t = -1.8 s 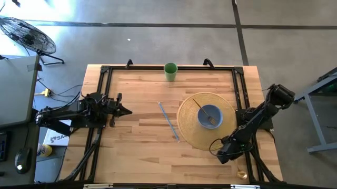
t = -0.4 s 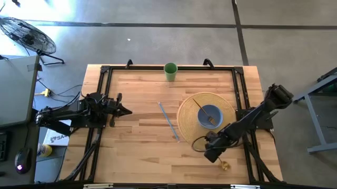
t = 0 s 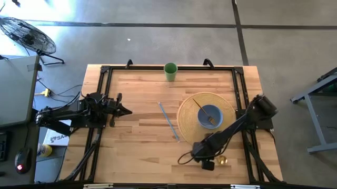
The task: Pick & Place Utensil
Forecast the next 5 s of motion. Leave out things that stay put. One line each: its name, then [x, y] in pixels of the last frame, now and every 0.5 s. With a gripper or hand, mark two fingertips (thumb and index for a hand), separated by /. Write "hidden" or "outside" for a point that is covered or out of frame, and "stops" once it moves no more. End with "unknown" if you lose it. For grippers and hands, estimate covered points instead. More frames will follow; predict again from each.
gold spoon: [211, 155] hidden hidden [200, 153] [199, 153] [199, 153] [198, 154] stops
robot's right gripper: [207, 156]/[207, 156] [199, 155]/[199, 154] [195, 154]/[195, 153] [195, 156]/[195, 153] [197, 156]/[197, 153] [197, 155]/[200, 154] [203, 156]/[206, 156] [203, 154]/[206, 155] [208, 159]/[210, 159] [214, 159]/[215, 159] [214, 153]/[215, 153]

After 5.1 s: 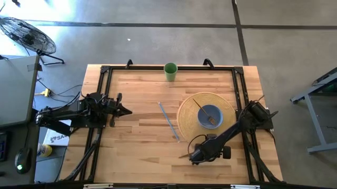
gold spoon: [196, 152] [195, 150] [194, 148] [193, 147] [193, 147] [192, 146] [191, 146] [194, 148] stops
robot's right gripper: [213, 152]/[215, 152] [210, 147]/[211, 147] [208, 143]/[209, 143] [202, 144]/[203, 144] [195, 142]/[199, 143] [194, 142]/[198, 143] [194, 143]/[197, 143] [195, 142]/[196, 142] [195, 142]/[196, 142] [193, 149]/[195, 149] [195, 151]/[195, 151]

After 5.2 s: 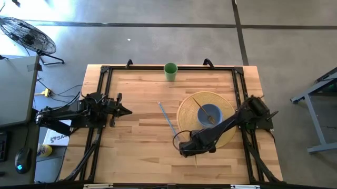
gold spoon: [195, 150] hidden hidden [219, 117] [218, 115] [217, 117] [217, 118] [218, 119] stops
robot's right gripper: [194, 151]/[195, 151] [201, 138]/[201, 138] [216, 125]/[216, 125] [219, 115]/[219, 115] [216, 114]/[216, 114] [217, 116]/[217, 116] [219, 118]/[219, 118] [215, 119]/[215, 119] [215, 120]/[215, 119] [216, 120]/[216, 120] [217, 121]/[218, 121]

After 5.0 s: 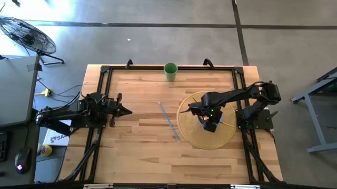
human hand: outside outside outside outside outside outside outside [194, 187]/[199, 184] [193, 186]/[198, 182] [191, 183]/[196, 179] [189, 181]/[194, 176]
robot's right gripper: [217, 121]/[218, 121] [219, 123]/[219, 122] [217, 121]/[217, 119] [215, 119]/[216, 116] [200, 113]/[201, 110] [180, 111]/[182, 107] [170, 87]/[175, 80] [170, 81]/[178, 72] [169, 77]/[178, 69] [167, 77]/[176, 70] [166, 75]/[174, 67]

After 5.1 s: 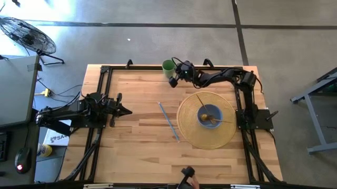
green cup: [169, 69] [168, 69] [167, 69] [167, 69] [165, 72] [160, 79] [158, 86] [159, 88] [159, 87] stops
robot's right gripper: [167, 75]/[174, 67] [166, 75]/[173, 66] [165, 73]/[172, 64] [165, 72]/[171, 63] [164, 71]/[171, 64] [158, 78]/[164, 69] [155, 89]/[162, 80] stops

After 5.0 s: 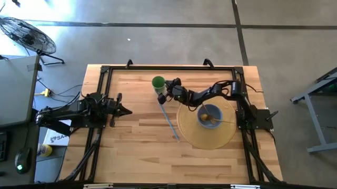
green cup: [159, 85] [158, 85] [158, 85] [158, 85] [162, 84] [174, 81] [205, 82] [215, 86] [223, 88] stops
robot's right gripper: [155, 90]/[163, 82] [155, 91]/[163, 83] [153, 89]/[161, 81] [153, 88]/[161, 80] [151, 90]/[159, 81] [170, 85]/[180, 77] [198, 85]/[211, 79] [211, 89]/[223, 83] [220, 91]/[232, 86] [217, 95]/[226, 89] [215, 92]/[224, 87]

